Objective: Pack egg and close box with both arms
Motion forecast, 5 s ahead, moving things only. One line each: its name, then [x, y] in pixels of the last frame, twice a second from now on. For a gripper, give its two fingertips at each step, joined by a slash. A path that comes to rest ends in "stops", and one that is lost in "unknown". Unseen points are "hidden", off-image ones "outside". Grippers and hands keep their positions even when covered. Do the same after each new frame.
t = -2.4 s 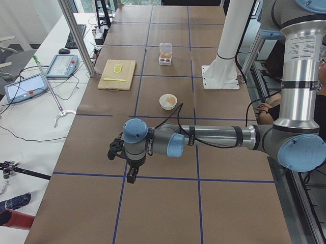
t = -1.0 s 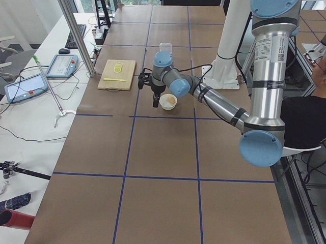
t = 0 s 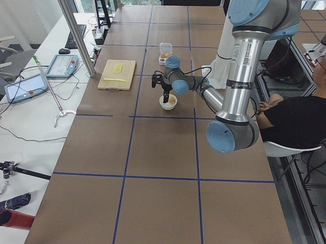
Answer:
brown egg: [171, 100] [171, 100] [171, 100] [171, 100] [171, 100] [171, 100] [170, 95] [165, 74] hidden hidden hidden
robot's left gripper: [165, 103]/[165, 94] [168, 105]/[169, 96] [169, 106]/[170, 98] [170, 107]/[170, 99] [170, 107]/[171, 100] [170, 107]/[171, 101] [169, 100]/[170, 95] [164, 74]/[164, 69] [165, 63]/[165, 58] [166, 58]/[166, 53] [164, 58]/[164, 50]

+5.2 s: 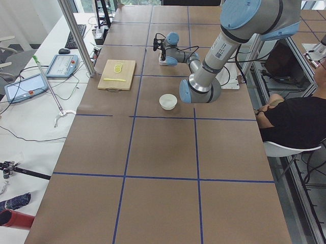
robot's left gripper: [162, 59]/[163, 48] [158, 64]/[159, 53] [147, 69]/[150, 59] [128, 86]/[134, 76] [108, 107]/[118, 98] [105, 112]/[116, 103] [106, 121]/[117, 112] [107, 128]/[118, 117] [108, 136]/[119, 125] [118, 161]/[128, 146] [130, 175]/[138, 158]
robot's right gripper: [162, 1]/outside [161, 1]/outside [159, 12]/[160, 8] [163, 30]/[163, 30] [168, 43]/[168, 43] [166, 55]/[166, 55] [163, 56]/[164, 55] [156, 39]/[158, 34] [156, 22]/[156, 17] [157, 8]/[157, 4] [160, 4]/outside

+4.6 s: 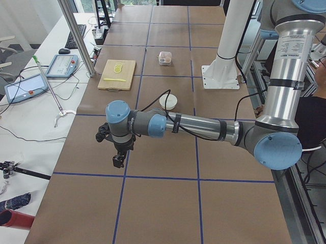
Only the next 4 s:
robot's left gripper: [122, 166]/[131, 150] [132, 177]/[139, 160] [133, 178]/[141, 161] [133, 178]/[140, 161] [133, 178]/[140, 161] [133, 177]/[140, 161] stops
robot's right gripper: [159, 6]/[158, 2] [161, 3]/outside [163, 1]/outside stops

